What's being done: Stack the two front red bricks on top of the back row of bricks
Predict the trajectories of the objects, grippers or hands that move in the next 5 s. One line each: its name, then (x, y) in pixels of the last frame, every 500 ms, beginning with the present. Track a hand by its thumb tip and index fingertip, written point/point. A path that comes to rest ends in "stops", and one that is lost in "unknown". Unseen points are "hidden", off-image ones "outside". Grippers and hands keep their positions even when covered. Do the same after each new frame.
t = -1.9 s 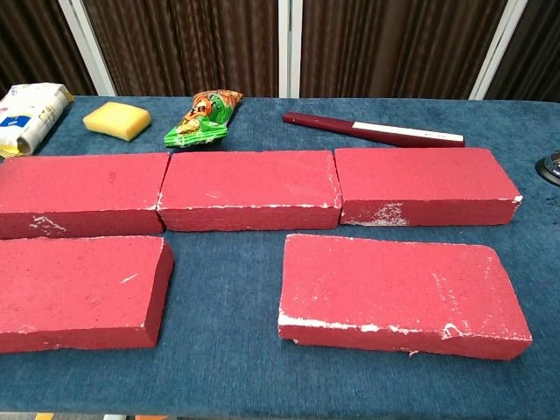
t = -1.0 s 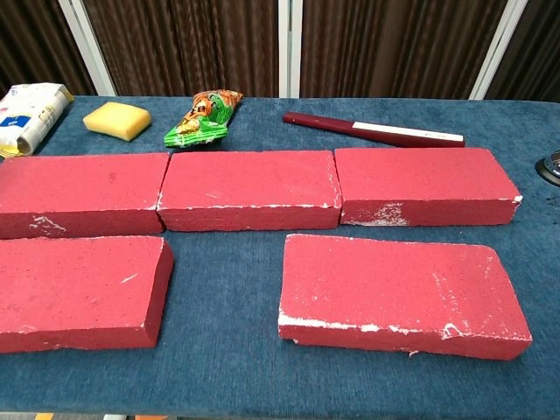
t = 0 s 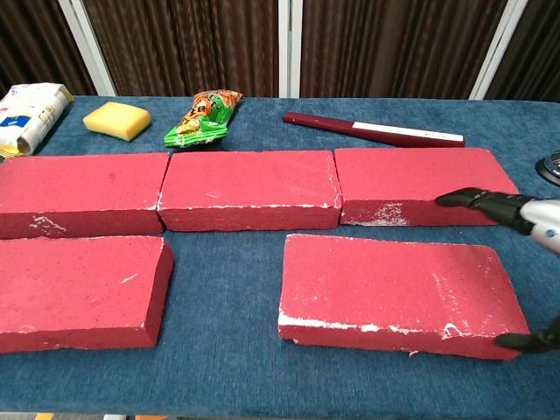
red brick with chipped white edge: (401, 295) (401, 295) (401, 295) (401, 295) (400, 291) (404, 275) (414, 176) (369, 128) (342, 142) (336, 151) (330, 159)
right robot hand: (497, 340)/(437, 200) (449, 361)/(394, 229) (433, 349)/(387, 222) (420, 348)/(374, 227) (415, 347)/(367, 228) (417, 331)/(374, 208) (433, 235)/(388, 103) (394, 167)/(337, 68) (364, 174)/(312, 91) (355, 183)/(309, 103) (348, 189)/(304, 110)

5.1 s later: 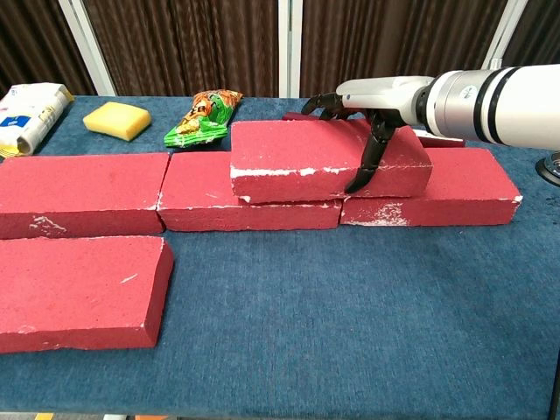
left robot hand: outside outside outside outside outside outside outside outside outside (6, 334)/(67, 210) (29, 347)/(96, 227)
right robot hand: (347, 191)/(303, 112) (342, 193)/(302, 115) (342, 192)/(304, 114) (341, 195)/(304, 117) (342, 198)/(304, 119) (345, 198)/(305, 116) (358, 167)/(319, 84) (427, 82)/(408, 10) (523, 43)/(506, 0) (543, 45)/(534, 0) outside

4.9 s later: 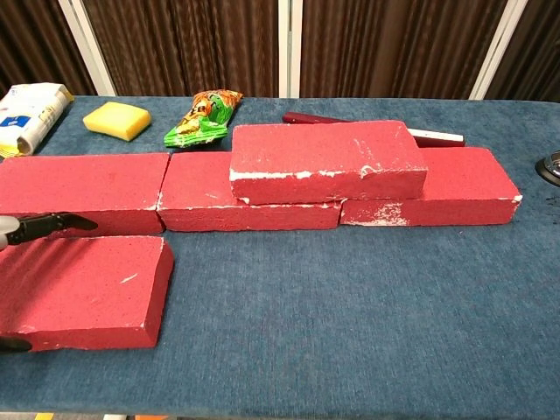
red brick with small white scratch: (61, 294) (61, 294) (61, 288) (49, 234) (45, 145) (87, 148) (105, 158) (120, 165) (128, 164) stops
left robot hand: (29, 346)/(95, 226) (27, 351)/(97, 231) (27, 345)/(97, 226) (12, 293)/(80, 170) (16, 195)/(74, 89) (77, 184)/(129, 101) (97, 193)/(147, 114) (113, 198)/(161, 122) (123, 195)/(168, 120) (127, 197)/(171, 123) (128, 199)/(171, 125)

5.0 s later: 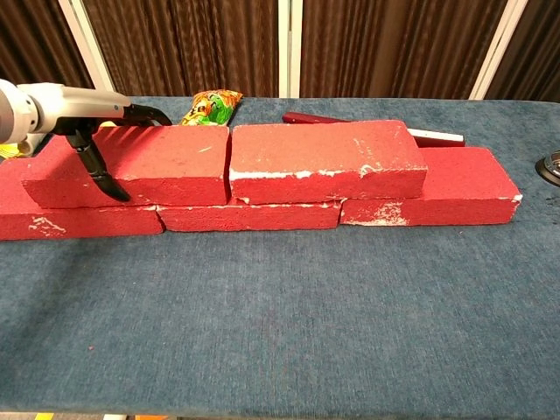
left robot hand: (128, 199)/(171, 125) (129, 199)/(171, 125) (130, 197)/(168, 121) (130, 202)/(170, 126) (130, 203)/(172, 127) (133, 204)/(174, 128) (134, 202)/(176, 127) (138, 203)/(180, 125) (145, 200)/(187, 123) (153, 198)/(192, 121) (146, 196)/(188, 117)

